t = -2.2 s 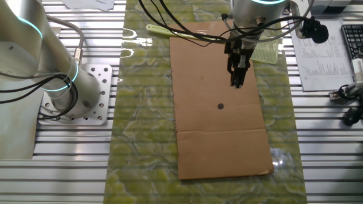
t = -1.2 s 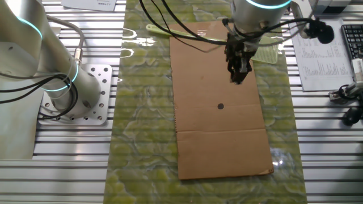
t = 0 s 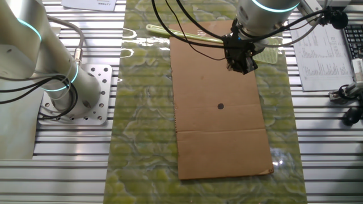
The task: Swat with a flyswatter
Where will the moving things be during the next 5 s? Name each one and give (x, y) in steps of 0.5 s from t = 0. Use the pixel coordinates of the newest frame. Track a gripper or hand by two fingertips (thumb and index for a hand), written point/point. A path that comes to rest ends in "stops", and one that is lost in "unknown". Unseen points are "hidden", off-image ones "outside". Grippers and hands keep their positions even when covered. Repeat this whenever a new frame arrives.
gripper: (229, 67)/(231, 70) (229, 67)/(231, 70) (229, 67)/(231, 70) (230, 67)/(231, 69) (228, 63)/(228, 63) (227, 63)/(227, 63) (216, 58)/(216, 58) (214, 54)/(214, 54) (212, 52)/(212, 52) (197, 43)/(197, 43) (193, 39)/(193, 39)

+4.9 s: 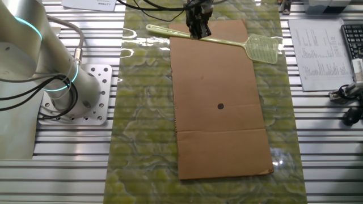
gripper: (193, 39)/(193, 39) (195, 39)/(195, 39) (195, 39)/(195, 39) (194, 39)/(194, 39) (189, 34)/(190, 39) (191, 37)/(191, 42) (193, 34)/(193, 39) (190, 32)/(190, 36) (191, 32)/(191, 37) (190, 31)/(190, 38) (193, 30)/(192, 39)

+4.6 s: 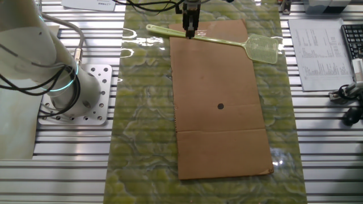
light green flyswatter: (216, 42) (216, 42) (216, 42) (216, 42) (216, 42) (216, 43) (216, 44) (216, 41) (215, 38) (215, 32) (212, 33)
gripper: (190, 31)/(190, 39) (194, 30)/(193, 39) (193, 33)/(193, 41) (193, 32)/(192, 41) (192, 32)/(192, 41) (193, 39)/(193, 44) (193, 38)/(192, 46) (193, 38)/(192, 42) (193, 37)/(192, 39) (192, 34)/(192, 36) (192, 39)/(193, 41)

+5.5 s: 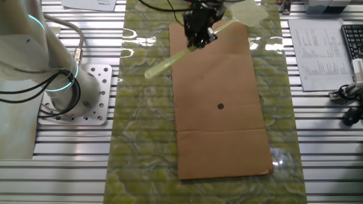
light green flyswatter: (209, 37) (203, 47) (201, 48) (200, 49) (200, 48) (197, 59) (194, 70) (192, 79) (195, 85) (197, 95) (191, 108)
brown cardboard with black dot: (218, 100) (218, 100) (218, 95) (217, 89) (215, 83) (215, 83) (215, 84) (216, 87) (216, 88) (214, 85) (216, 96)
human hand: outside (185, 12)/(194, 25) (184, 9)/(193, 21) (182, 5)/(192, 17) (181, 1)/(192, 13) outside outside outside outside outside outside
gripper: (190, 49)/(192, 51) (191, 61)/(194, 62) (190, 71)/(193, 72) (192, 72)/(195, 72) (192, 66)/(195, 67) (190, 88)/(192, 89) (188, 95)/(191, 95) (189, 95)/(192, 95) (192, 100)/(195, 101) (194, 111)/(197, 111) (191, 125)/(194, 124)

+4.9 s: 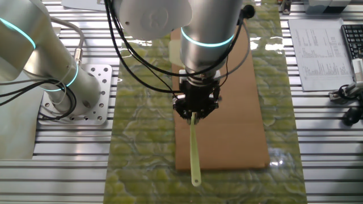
light green flyswatter: (191, 108) (192, 111) (193, 112) (195, 123) (193, 140) (192, 142) (191, 151) (190, 160) stops
brown cardboard with black dot: (216, 95) (219, 100) (218, 94) (213, 82) (209, 90) (210, 97) (208, 81) (210, 86) (209, 92) (205, 86) (205, 83)
human hand: outside outside outside outside (188, 5)/(197, 14) (185, 9)/(195, 20) (184, 3)/(192, 9) (181, 4)/(190, 13) (180, 4)/(189, 17) (181, 1)/(189, 12) (182, 0)/(190, 10)
gripper: (191, 122)/(194, 122) (191, 125)/(194, 125) (191, 124)/(194, 125) (191, 134)/(194, 135) (191, 152)/(194, 153) (191, 153)/(194, 153) (188, 168)/(192, 169) (185, 177)/(188, 178) (186, 179)/(189, 179) (186, 177)/(189, 178) (185, 172)/(188, 173)

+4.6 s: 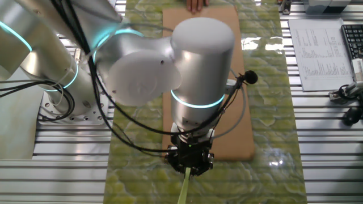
light green flyswatter: (189, 159) (189, 161) (190, 157) (190, 156) (191, 156) (192, 155) (192, 152) (193, 151) (195, 151) (196, 151) (197, 155)
brown cardboard with black dot: (204, 85) (206, 83) (205, 82) (205, 86) (205, 85) (206, 85) (207, 84) (206, 80) (207, 80) (208, 83) (206, 93)
human hand: (181, 0)/(189, 11) (183, 0)/(190, 10) (184, 0)/(192, 9) (182, 2)/(191, 14) (182, 1)/(191, 11) (182, 0)/(191, 9) outside outside outside (181, 1)/(189, 11) (181, 6)/(191, 19)
gripper: (186, 175)/(189, 176) (185, 171)/(188, 173) (186, 169)/(189, 170) (187, 167)/(190, 168) (187, 175)/(190, 175) (190, 165)/(194, 166) (191, 168)/(194, 168) (189, 165)/(193, 166) (190, 166)/(193, 166) (191, 164)/(194, 165) (193, 170)/(196, 171)

